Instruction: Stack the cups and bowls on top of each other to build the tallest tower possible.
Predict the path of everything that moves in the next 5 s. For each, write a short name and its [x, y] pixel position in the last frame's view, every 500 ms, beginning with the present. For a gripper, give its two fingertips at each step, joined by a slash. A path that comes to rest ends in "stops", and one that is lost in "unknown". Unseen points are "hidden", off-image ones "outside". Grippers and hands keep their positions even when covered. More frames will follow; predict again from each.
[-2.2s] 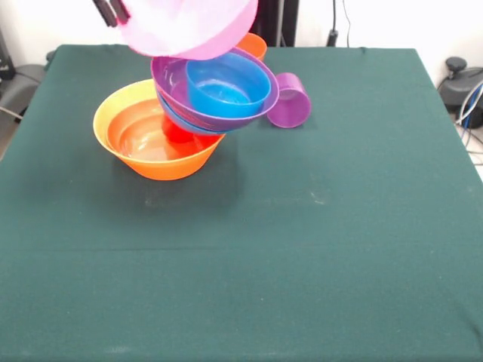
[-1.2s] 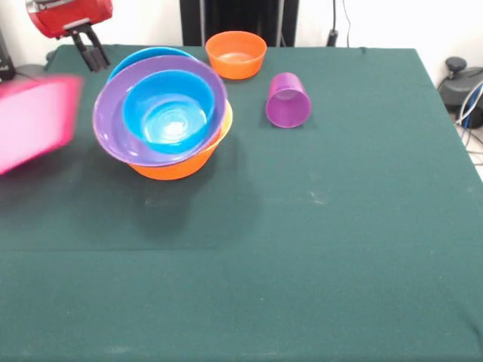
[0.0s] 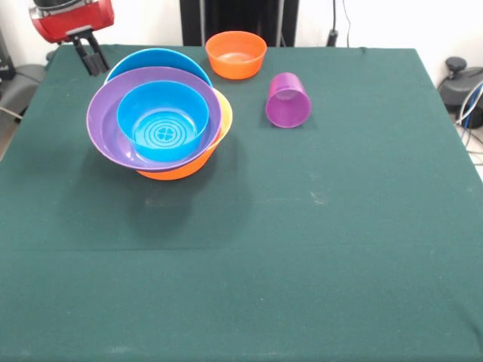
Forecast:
gripper: [104, 71]/[104, 71] [113, 55]/[113, 55] [156, 35]/[156, 35] [216, 54]/[216, 54] [250, 71]/[250, 71] [254, 72]/[254, 72] [257, 70]/[257, 70] [283, 66]/[261, 77] [320, 91]/[298, 102] [318, 104]/[294, 114] [306, 105]/[284, 115]

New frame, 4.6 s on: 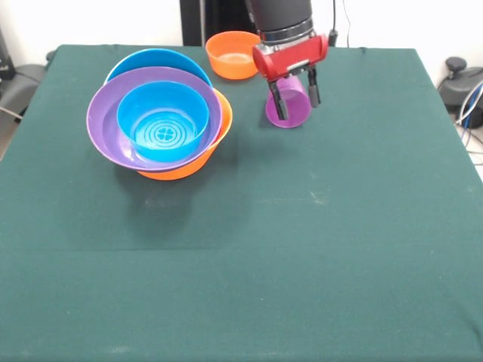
gripper: [317, 105]/[293, 114] [306, 105]/[284, 115] [307, 98]/[284, 107] [299, 92]/[274, 100] [310, 87]/[283, 94] [323, 83]/[296, 91] [308, 61]/[283, 67] [293, 54]/[269, 59] [291, 61]/[269, 66] [290, 74]/[268, 79] [289, 81]/[267, 85]

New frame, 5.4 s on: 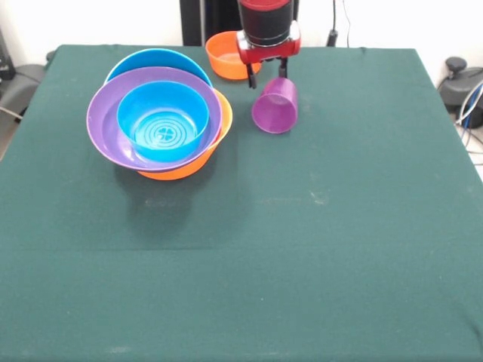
purple cup: [275, 106] [277, 108] [281, 110] [284, 111] [285, 112] [285, 112] [286, 113] [286, 113] [286, 114] [286, 119] [292, 152]
gripper: [282, 81]/[260, 86] [282, 81]/[260, 85] [291, 80]/[267, 85] [305, 80]/[280, 85] [305, 81]/[280, 85] [306, 84]/[281, 89] [298, 97]/[273, 101] [298, 97]/[274, 101] [298, 99]/[274, 102] [298, 105]/[274, 109] [311, 143]/[284, 147]

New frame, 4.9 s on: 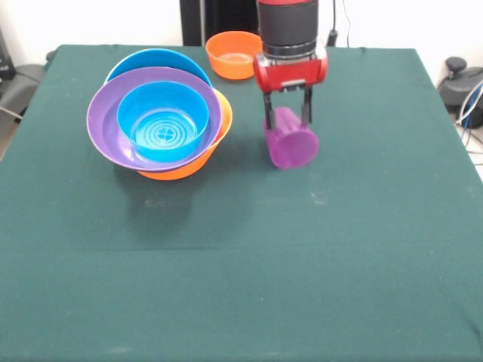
purple cup: [291, 139] [298, 203] [296, 234] [294, 247] [291, 247] [279, 229] [273, 213] [276, 208] stops
gripper: [306, 125]/[280, 129] [318, 191]/[288, 195] [318, 221]/[287, 225] [313, 230]/[281, 233] [311, 231]/[279, 234] [296, 219]/[264, 222] [289, 176]/[260, 178] [297, 152]/[270, 155] [299, 138]/[272, 141] [289, 126]/[258, 128] [270, 154]/[235, 154]

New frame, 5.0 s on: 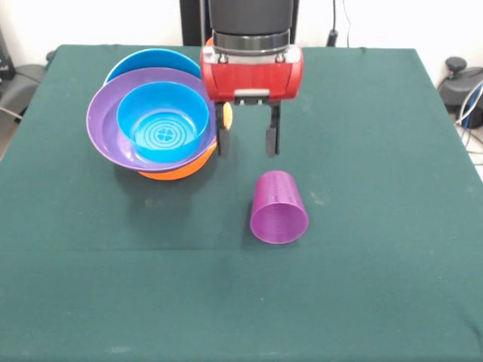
purple cup: [278, 208] [278, 208] [278, 208] [279, 207] [284, 200] stops
gripper: [270, 154]/[235, 155] [265, 200]/[228, 200] [268, 218]/[234, 218] [281, 216]/[249, 217] [289, 204]/[258, 206] [299, 199]/[267, 202] [290, 191]/[256, 193] [292, 184]/[254, 186] [320, 189]/[283, 193] [322, 185]/[288, 189] [319, 172]/[286, 177]

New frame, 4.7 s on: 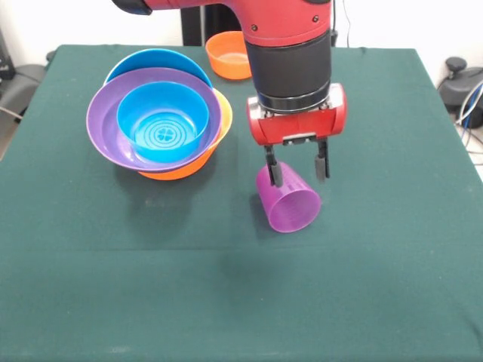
purple cup: [288, 198] [288, 198] [288, 198] [288, 198] [288, 198] [287, 197] [286, 191] [284, 183] [276, 147] [274, 131] [273, 117]
gripper: [321, 179]/[288, 184] [318, 173]/[284, 178] [319, 174]/[285, 178] [328, 175]/[294, 180] [335, 193]/[302, 198] [338, 197]/[307, 202] [339, 188]/[309, 193] [332, 190]/[303, 195] [326, 157]/[299, 161] [315, 97]/[290, 101] [313, 86]/[288, 91]

